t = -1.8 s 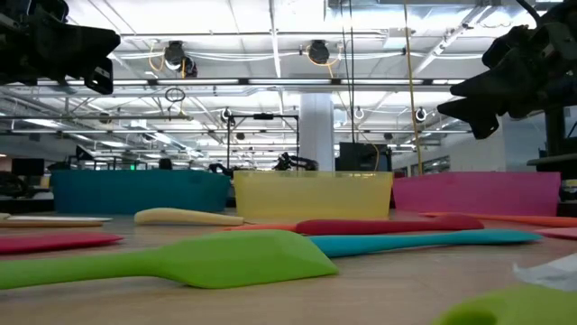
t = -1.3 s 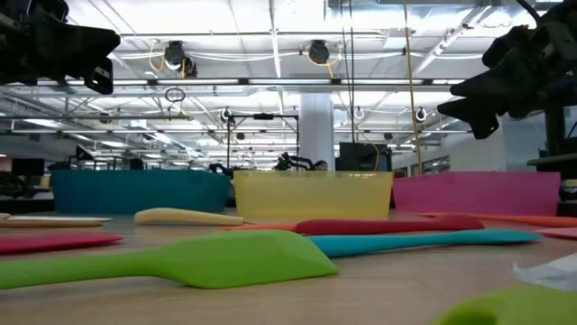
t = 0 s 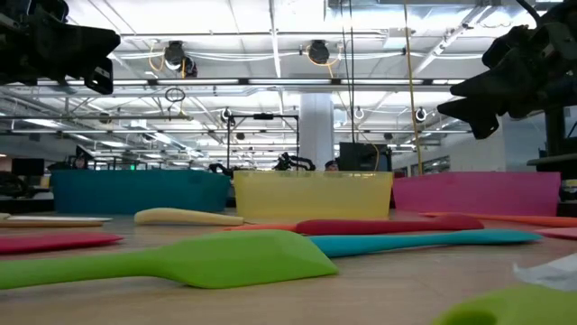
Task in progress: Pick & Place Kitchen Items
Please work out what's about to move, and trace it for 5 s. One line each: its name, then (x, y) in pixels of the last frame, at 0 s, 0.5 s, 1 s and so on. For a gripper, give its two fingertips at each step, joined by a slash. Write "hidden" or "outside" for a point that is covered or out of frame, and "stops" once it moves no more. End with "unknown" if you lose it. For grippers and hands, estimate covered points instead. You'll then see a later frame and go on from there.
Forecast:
robot's left gripper: (117, 36)/(113, 33) (117, 36)/(113, 33) (117, 36)/(113, 33) (117, 36)/(113, 33) (118, 36)/(114, 33) (125, 60)/(121, 57) (132, 67)/(129, 65) (139, 73)/(128, 66) (152, 72)/(140, 62) (169, 85)/(156, 73) (157, 110)/(142, 102)
robot's right gripper: (456, 118)/(445, 133) (456, 118)/(445, 133) (456, 118)/(445, 133) (456, 118)/(445, 133) (456, 118)/(445, 133) (454, 105)/(441, 116) (453, 50)/(440, 66) (436, 72)/(435, 85) (436, 64)/(428, 83) (413, 49)/(403, 67) (340, 54)/(338, 68)

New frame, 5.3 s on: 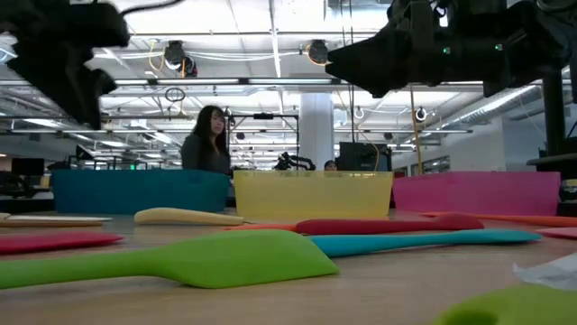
wooden-handled knife with silver blade: (32, 218) (32, 218) (32, 218) (33, 217) (34, 217) (68, 201) (92, 144) (139, 134) (145, 148) hidden hidden
robot's left gripper: (95, 130)/(81, 123) (9, 174)/outside outside outside outside (16, 201)/(7, 202) (88, 138)/(80, 139) (128, 133)/(124, 136) (138, 156)/(134, 158) (137, 177)/(133, 179) (132, 201)/(128, 203)

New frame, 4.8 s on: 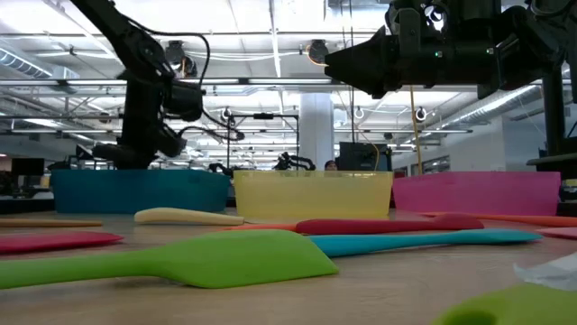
knife with pale wooden handle: (204, 218) (204, 218) (204, 218) (204, 218) (204, 218) (204, 218) (204, 218) (204, 218) (204, 218) (204, 218) (184, 183)
robot's left gripper: (132, 190)/(128, 192) (133, 203)/(129, 206) (140, 194)/(131, 200) (150, 145)/(144, 151) (181, 99)/(174, 95) (200, 91)/(186, 81) (216, 136)/(201, 131) (198, 207)/(185, 206) (191, 223)/(179, 225) (182, 226)/(176, 228) (181, 192)/(176, 193)
robot's right gripper: (324, 61)/(324, 72) (324, 61)/(324, 72) (324, 61)/(324, 72) (324, 61)/(324, 71) (324, 57)/(325, 70) (324, 65)/(324, 77) (328, 103)/(328, 114) stops

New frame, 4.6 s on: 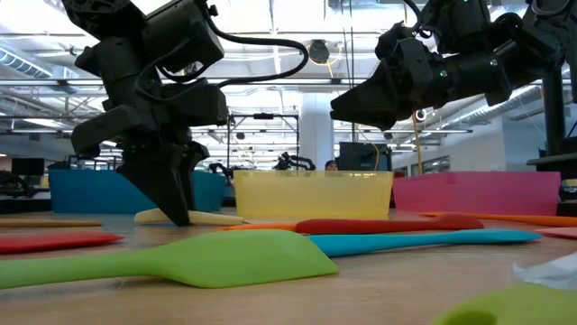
knife with pale wooden handle: (204, 218) (179, 175) (154, 132) (130, 139) (106, 159) hidden hidden hidden hidden hidden hidden
robot's left gripper: (182, 226)/(176, 228) (174, 177)/(169, 178) (149, 125)/(145, 126) (126, 138)/(124, 142) (109, 161)/(104, 163) (132, 174)/(127, 177) (122, 195)/(117, 197) (133, 204)/(128, 207) (135, 202)/(126, 207) (158, 159)/(152, 163) (202, 106)/(199, 107)

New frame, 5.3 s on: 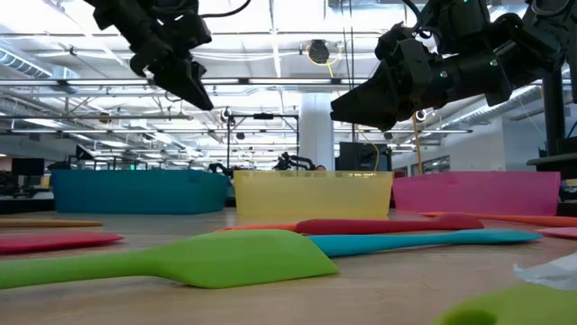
robot's left gripper: (213, 110)/(209, 109) (220, 121)/(214, 120) (199, 148)/(194, 147) (192, 168)/(187, 168) (198, 173)/(192, 174) (201, 170)/(195, 170) (234, 131)/(232, 129) (242, 134)/(241, 134) (244, 137)/(244, 139) stops
robot's right gripper: (329, 107)/(329, 117) (329, 107)/(329, 117) (329, 107)/(329, 117) (329, 107)/(329, 117) (329, 107)/(329, 117) (329, 107)/(329, 117) (329, 107)/(329, 117) (324, 88)/(327, 103) (296, 24)/(300, 49) (403, 42)/(430, 76) (570, 126)/outside

